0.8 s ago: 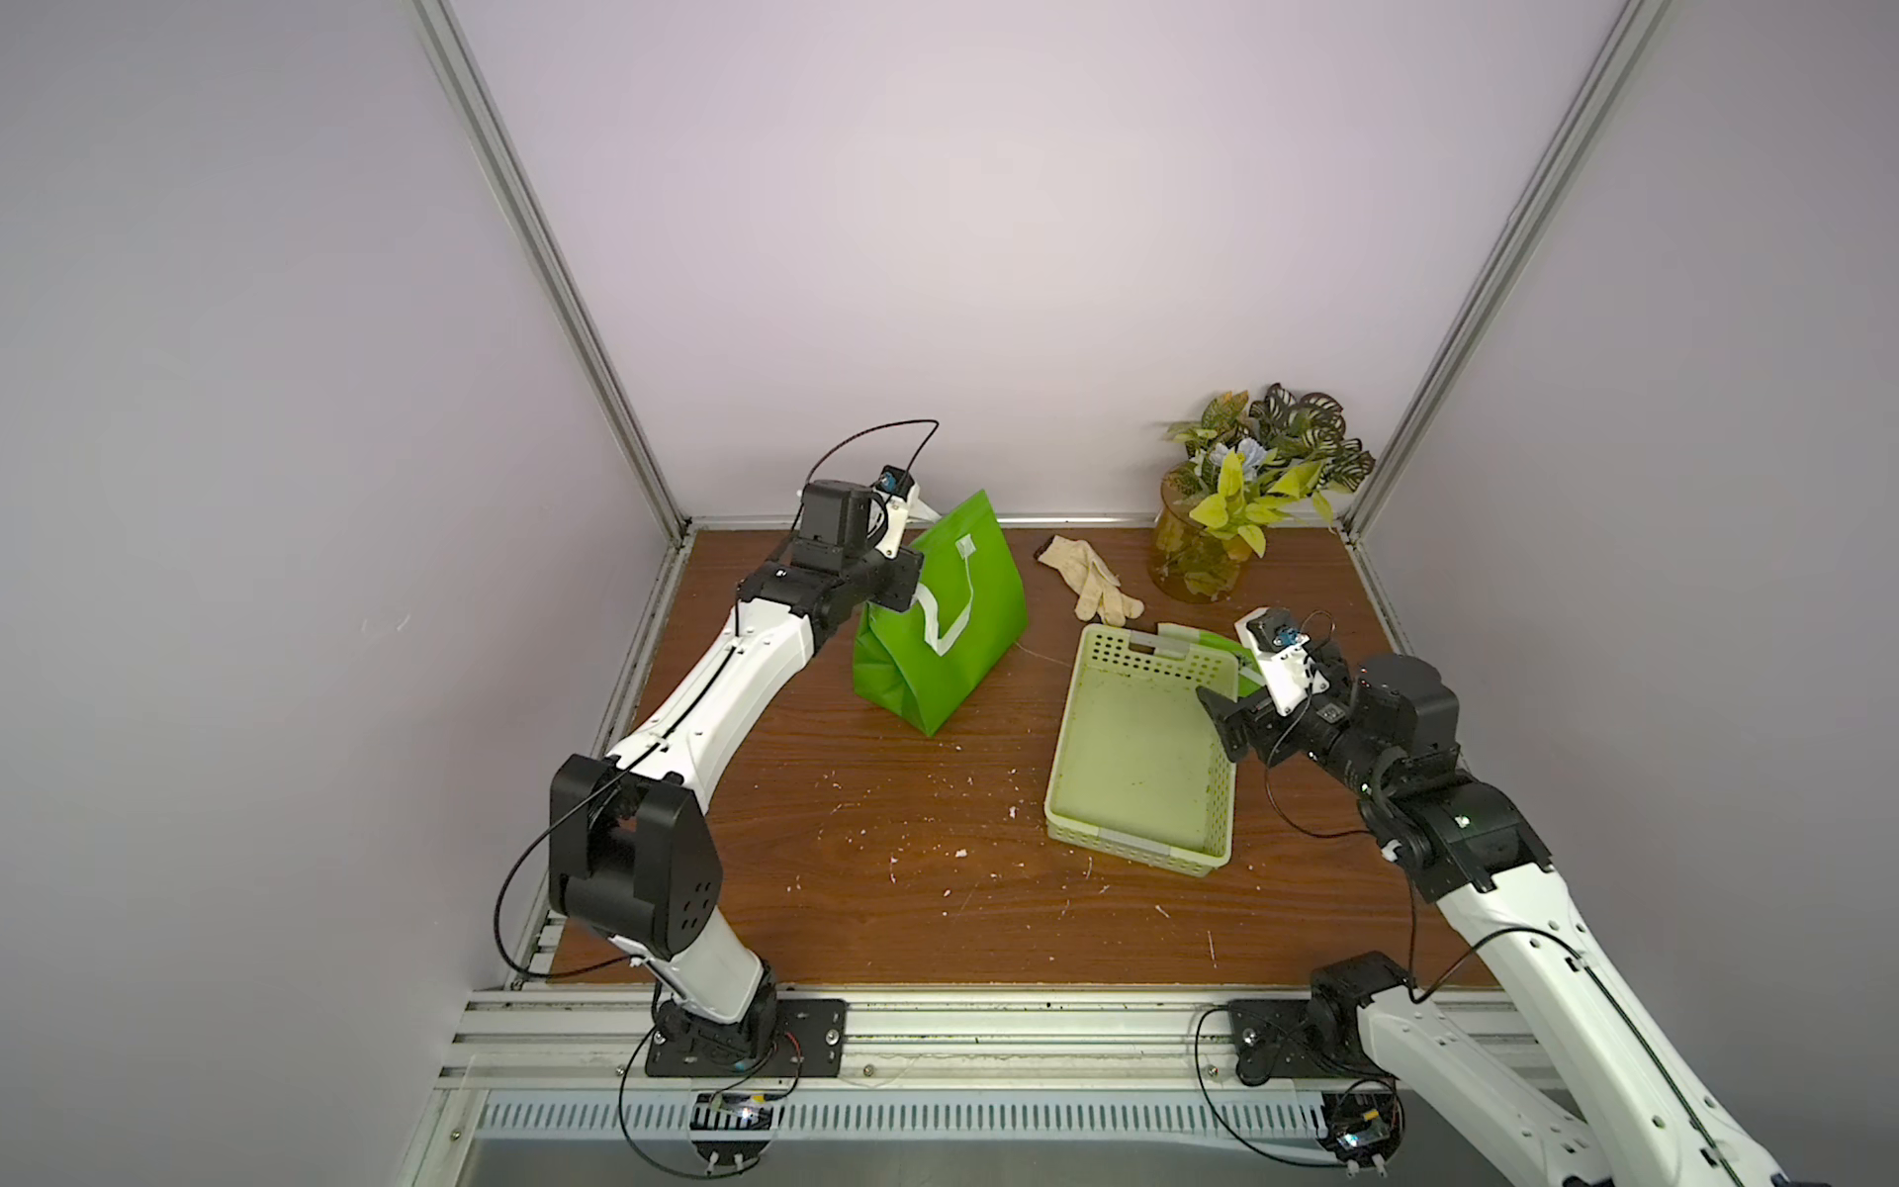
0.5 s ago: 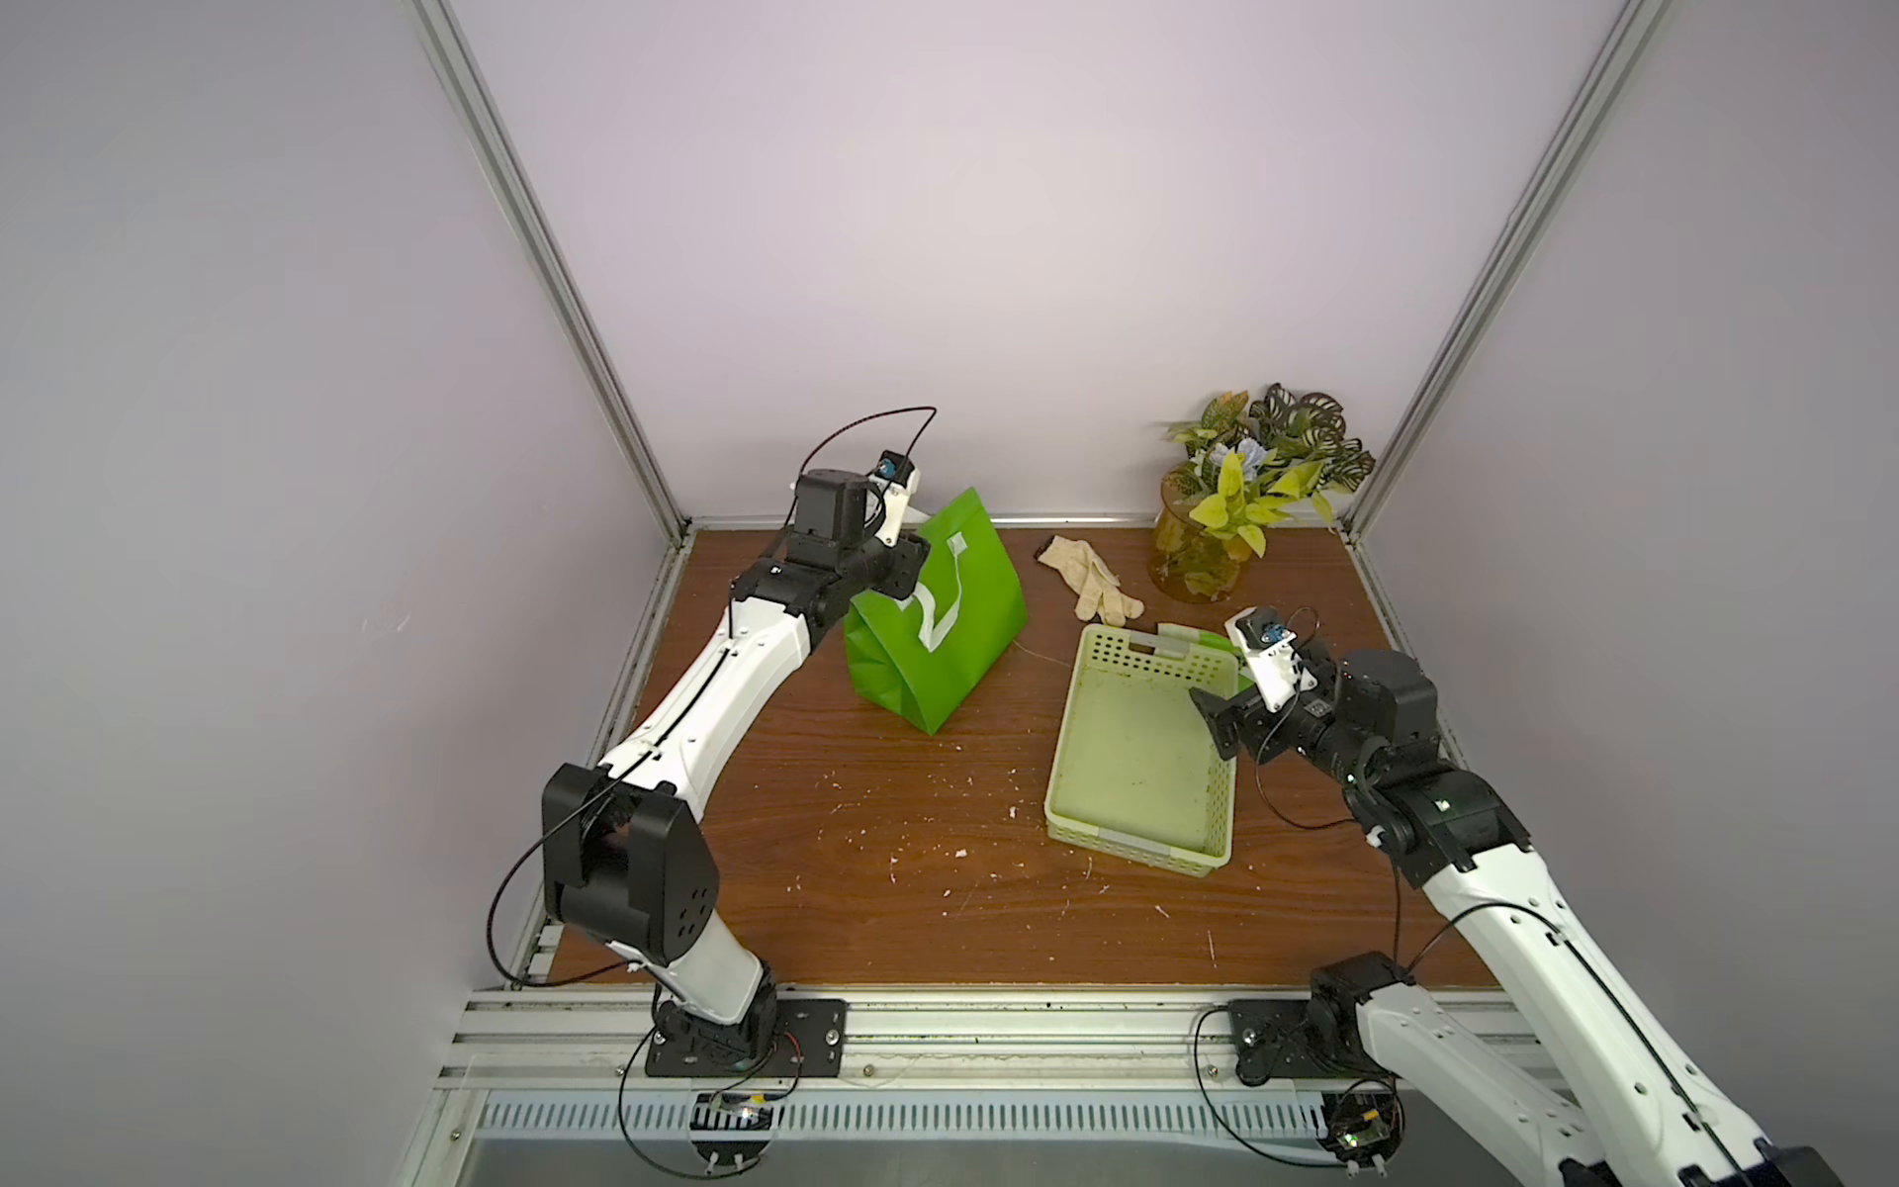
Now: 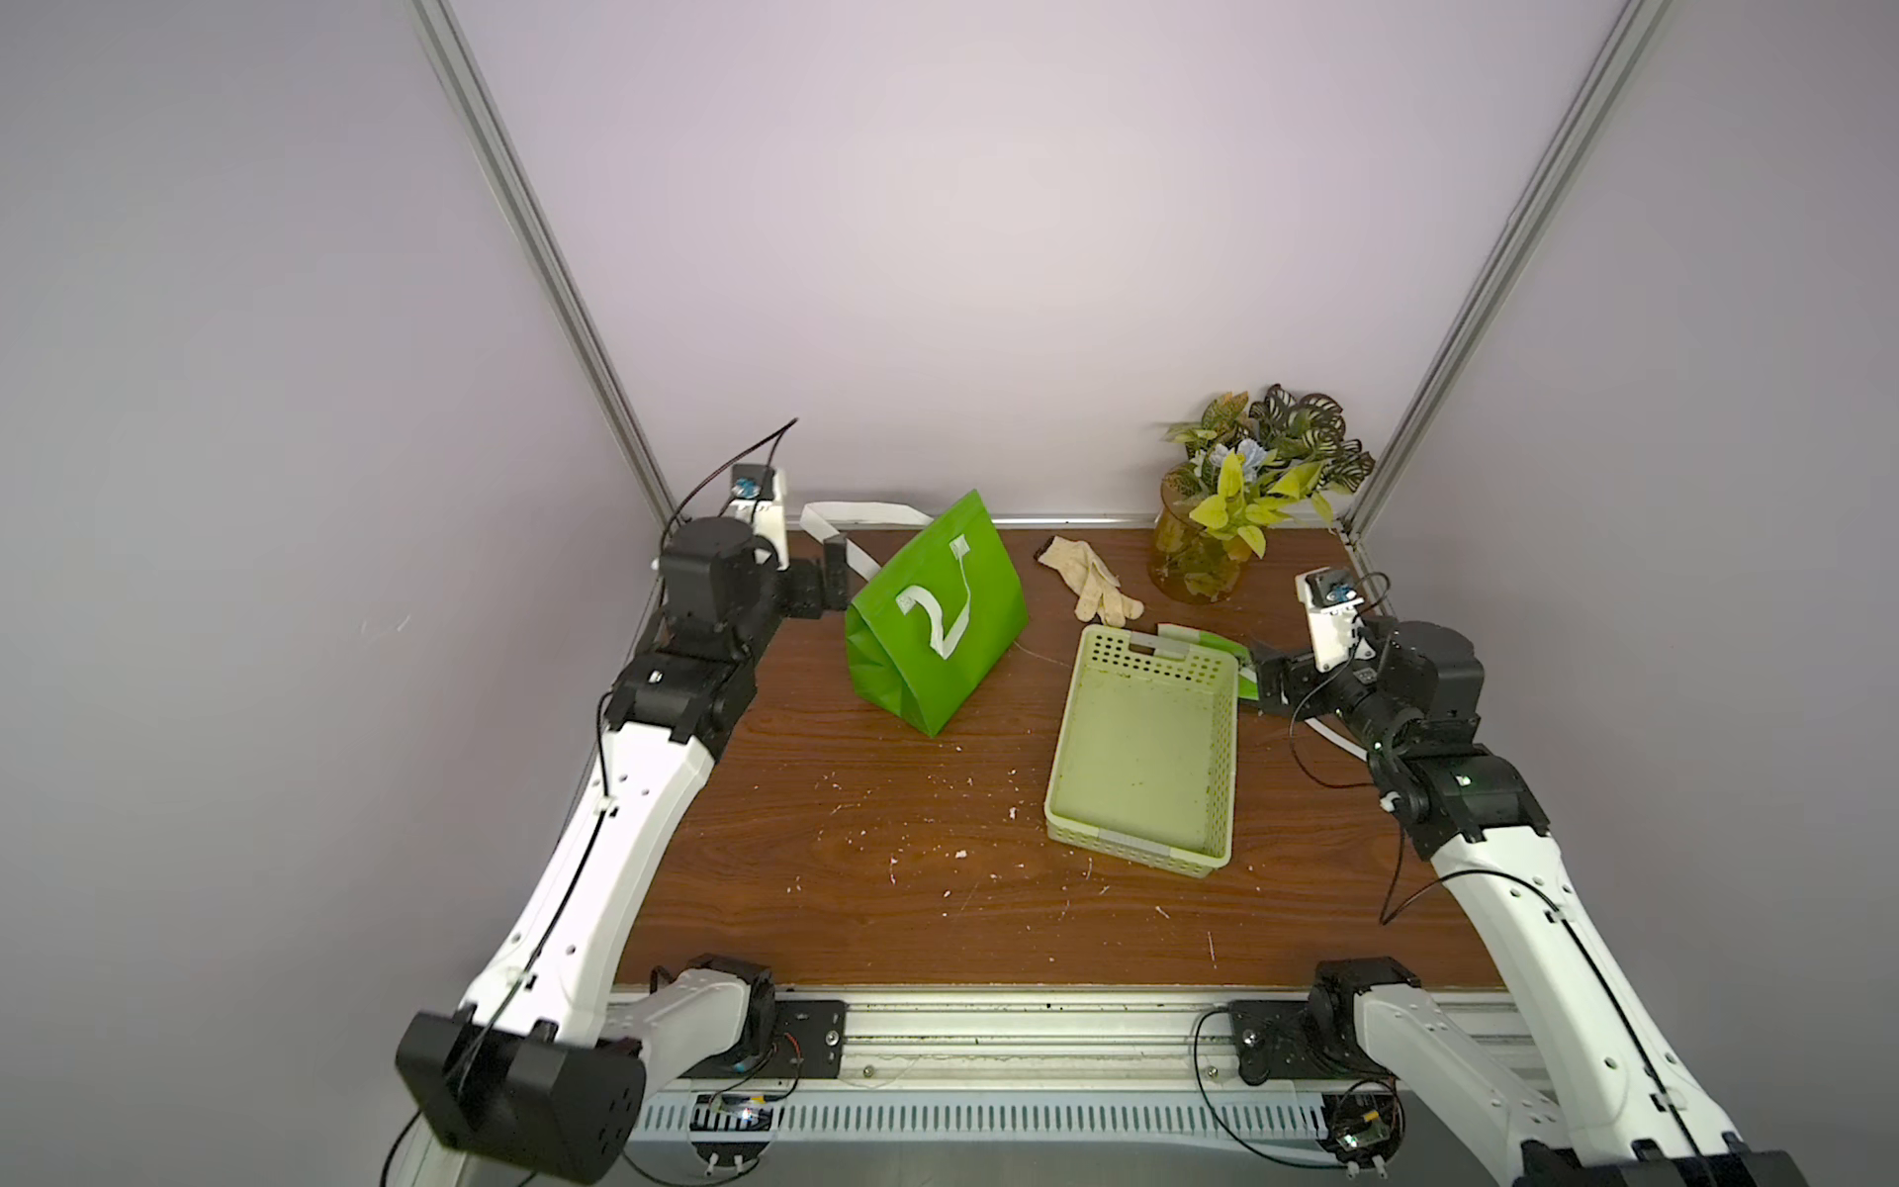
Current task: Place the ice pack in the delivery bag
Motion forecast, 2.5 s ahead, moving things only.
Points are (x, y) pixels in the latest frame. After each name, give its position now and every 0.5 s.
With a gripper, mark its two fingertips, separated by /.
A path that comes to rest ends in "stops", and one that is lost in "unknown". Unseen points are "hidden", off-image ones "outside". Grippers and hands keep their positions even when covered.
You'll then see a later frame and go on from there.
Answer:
robot's left gripper: (760, 533)/(844, 537) (691, 716)/(762, 680) (675, 695)/(748, 661) (720, 674)/(795, 662) (733, 693)/(808, 686) (734, 688)/(806, 680)
robot's right gripper: (1249, 639)/(1330, 616) (1288, 710)/(1368, 721) (1251, 706)/(1324, 710) (1227, 689)/(1297, 685) stops

